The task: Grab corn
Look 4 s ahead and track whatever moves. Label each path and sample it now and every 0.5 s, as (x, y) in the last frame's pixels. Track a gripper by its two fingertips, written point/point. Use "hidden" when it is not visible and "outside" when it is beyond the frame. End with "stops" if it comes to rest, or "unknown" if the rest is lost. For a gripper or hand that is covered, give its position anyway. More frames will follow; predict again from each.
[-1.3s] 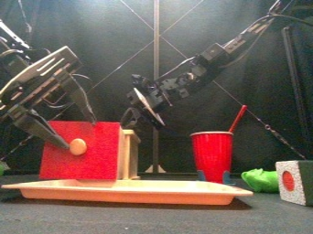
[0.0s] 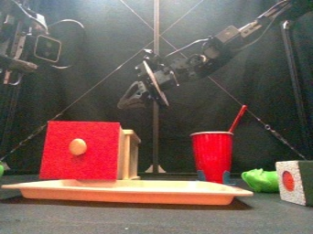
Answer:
left gripper: outside outside (28, 107)/(45, 92) (3, 119)/(14, 106) outside outside outside outside outside
right gripper: (118, 106)/(120, 108) (129, 104)/(131, 107) (140, 103)/(142, 105) (147, 100)/(149, 102) (150, 100)/(152, 102) stops

